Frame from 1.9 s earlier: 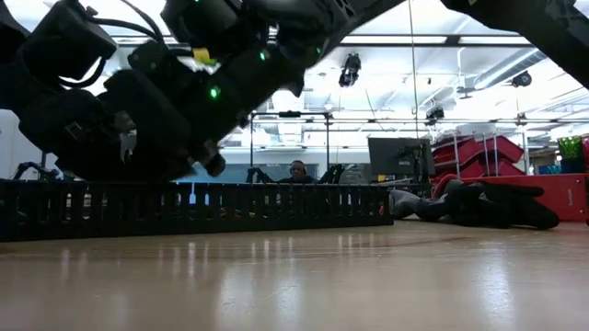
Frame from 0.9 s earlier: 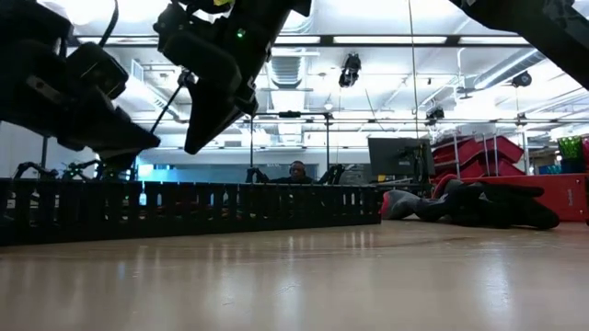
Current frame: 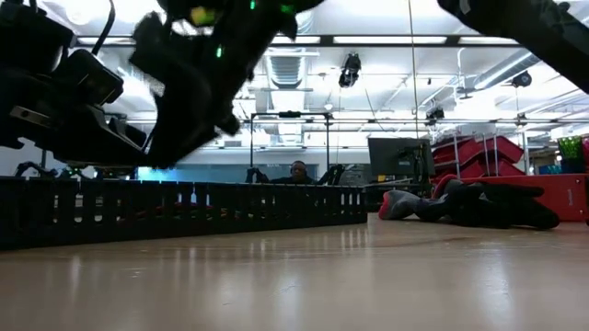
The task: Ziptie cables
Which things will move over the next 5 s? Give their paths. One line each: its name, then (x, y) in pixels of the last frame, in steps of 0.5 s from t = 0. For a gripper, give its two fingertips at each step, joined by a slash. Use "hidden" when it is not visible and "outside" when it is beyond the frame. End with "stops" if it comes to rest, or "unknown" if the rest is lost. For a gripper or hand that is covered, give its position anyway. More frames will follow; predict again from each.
black slotted cable duct: (173, 210) (173, 210) (168, 210) (162, 210) (159, 211) (147, 212) (132, 213) (137, 213) (148, 212) (159, 212) (179, 212)
black zip tie: (150, 140) (147, 147) (146, 154) (151, 166) (148, 173) (139, 173) (129, 172) (134, 175) (144, 178) (153, 181) (153, 179)
bundle of multicolored cables: (179, 212) (179, 212) (175, 212) (169, 213) (166, 213) (155, 214) (142, 216) (148, 216) (158, 215) (167, 214) (187, 215)
left gripper: (146, 167)/(151, 162) (147, 171)/(152, 165) (143, 174)/(147, 166) (130, 172)/(137, 166) (124, 178)/(134, 175) (107, 183)/(132, 177) (87, 188)/(130, 176) (90, 189)/(130, 179) (99, 190)/(129, 184) (109, 191)/(129, 188) (107, 189)/(123, 188)
right gripper: (147, 164)/(164, 168) (142, 148)/(150, 152) (141, 150)/(146, 154) (156, 148)/(163, 153) (149, 160)/(156, 165) (138, 166)/(145, 171) (127, 170)/(135, 174) (135, 173)/(142, 177) (147, 177)/(154, 180) (160, 180)/(166, 182) (157, 174)/(164, 177)

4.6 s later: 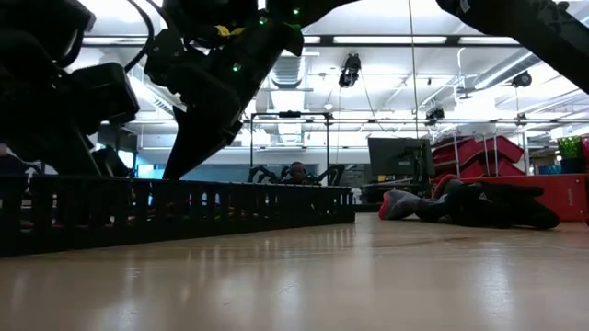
black slotted cable duct: (161, 211) (184, 212) (207, 212) (221, 213) (223, 213) (225, 213) (226, 212) (228, 208) (230, 204) (225, 201) (221, 199)
black zip tie: (155, 182) (152, 178) (150, 174) (147, 170) (142, 167) (137, 163) (134, 161) hidden hidden hidden hidden
bundle of multicolored cables: (169, 214) (191, 216) (213, 217) (226, 218) (228, 219) (229, 219) (231, 217) (232, 211) (234, 205) (230, 198) (227, 194)
left gripper: (110, 191)/(129, 189) (106, 188)/(121, 187) (102, 186)/(114, 185) (91, 186)/(102, 185) (70, 191)/(84, 189) (49, 196)/(66, 193) (36, 197)/(54, 194) (34, 193)/(53, 190) (32, 188)/(51, 186) (35, 186)/(52, 184) (40, 185)/(56, 183)
right gripper: (162, 180)/(168, 183) (156, 172)/(163, 176) (150, 164)/(157, 169) (145, 157)/(152, 163) (141, 152)/(148, 159) (137, 147)/(143, 154) (124, 147)/(130, 154) (97, 152)/(104, 158) (71, 158)/(78, 163) (76, 158)/(85, 164) (81, 158)/(90, 165)

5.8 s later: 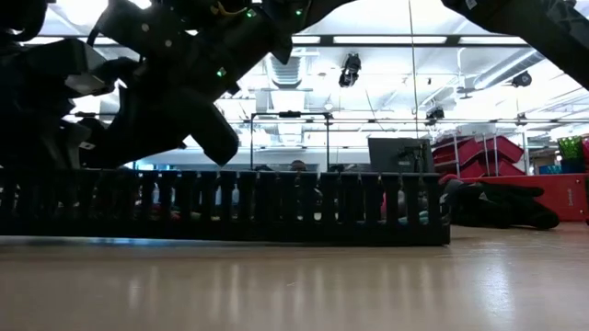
black slotted cable duct: (223, 206) (224, 205) (229, 202) (241, 198) (250, 195) (249, 195) (236, 201) (237, 201) (237, 201) (236, 198) (235, 196)
black zip tie: hidden hidden (110, 125) (118, 138) (123, 150) (123, 151) (117, 156) (116, 153) (114, 150) (108, 146) (110, 145)
bundle of multicolored cables: (228, 210) (229, 209) (234, 207) (245, 204) (253, 202) (251, 202) (239, 208) (240, 208) (241, 208) (240, 203) (238, 200)
left gripper: (63, 194)/(81, 190) (72, 190)/(89, 186) (83, 184)/(99, 181) (96, 175)/(113, 172) (106, 169)/(124, 166) (105, 169)/(123, 166) (93, 182)/(111, 178) (95, 181)/(112, 177) (98, 180)/(113, 176) (101, 173)/(116, 170) (103, 169)/(118, 166)
right gripper: (78, 160)/(87, 166) (97, 123)/(104, 131) (112, 109)/(118, 118) (120, 128)/(127, 135) (125, 149)/(132, 154) (137, 158)/(145, 163) (121, 158)/(128, 163) (120, 152)/(126, 157) (118, 146)/(123, 150) (137, 147)/(141, 153) (156, 153)/(162, 158)

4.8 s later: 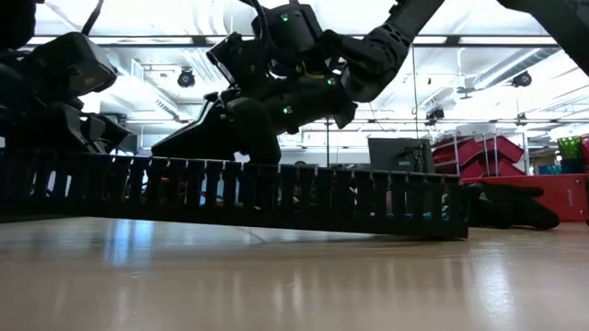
black slotted cable duct: (235, 195) (235, 197) (236, 199) (231, 196) (236, 196) (244, 197) (252, 199) (255, 199) stops
black zip tie: (103, 143) (108, 147) (104, 143) (105, 140) (113, 142) (122, 144) (132, 147) (130, 145) (129, 144) (131, 145) (135, 142)
bundle of multicolored cables: (238, 200) (238, 202) (240, 204) (236, 201) (240, 202) (248, 204) (255, 206) (258, 206) stops
left gripper: (103, 168)/(118, 165) (102, 171)/(117, 168) (107, 174)/(121, 171) (108, 171)/(122, 168) (110, 170)/(124, 167) (112, 170)/(127, 167) (115, 170)/(130, 166) (118, 171)/(133, 167) (121, 170)/(135, 167) stops
right gripper: (151, 149)/(156, 155) (154, 160)/(161, 165) (145, 155)/(151, 164) (149, 148)/(153, 155) (148, 146)/(154, 154) (146, 147)/(153, 155) (144, 147)/(152, 155) (145, 150)/(152, 158) (148, 154)/(156, 160) (156, 159)/(165, 164) (160, 154)/(169, 162)

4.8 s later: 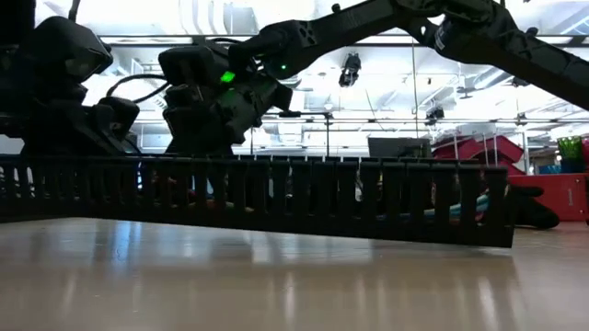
black slotted cable duct: (259, 196) (254, 196) (243, 201) (242, 201) (241, 202) (241, 203) (238, 204) (237, 203) (237, 200) (243, 197) (239, 201)
black zip tie: (132, 145) (140, 138) (111, 124) (101, 98) (102, 101) (107, 93) (123, 146) (130, 166) (133, 165) (137, 159) (140, 161)
bundle of multicolored cables: (261, 202) (257, 202) (247, 207) (246, 207) (245, 207) (244, 208) (241, 208) (241, 207) (241, 205) (246, 201) (242, 206)
left gripper: (122, 167)/(136, 164) (121, 167)/(135, 164) (112, 176)/(127, 172) (112, 176)/(127, 172) (113, 176)/(128, 172) (115, 177)/(129, 173) (117, 177)/(131, 173) (118, 176)/(132, 172) (119, 173)/(133, 170) (121, 171)/(135, 168) (124, 177)/(138, 173)
right gripper: (160, 162)/(170, 165) (160, 143)/(167, 156) (208, 103)/(217, 105) (160, 106)/(172, 113) (93, 112)/(107, 135) (92, 106)/(102, 118) (131, 149)/(140, 154) (151, 166)/(158, 168) (158, 166)/(164, 167) (164, 163)/(171, 163) (159, 164)/(165, 166)

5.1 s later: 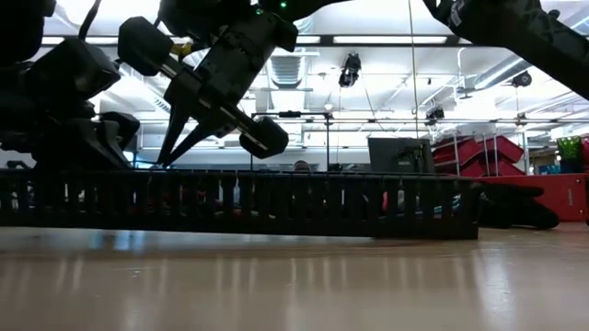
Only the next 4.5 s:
black zip tie: (141, 162) (144, 164) (143, 134) (144, 113) (146, 105) (155, 123) (170, 155) (152, 156) (152, 151) (152, 150)
right gripper: (157, 165)/(163, 166) (165, 166)/(170, 168) (141, 129)/(153, 139) (137, 104)/(149, 116) (142, 88)/(151, 99) (171, 109)/(178, 115) (218, 152)/(223, 153) (181, 167)/(186, 168) stops

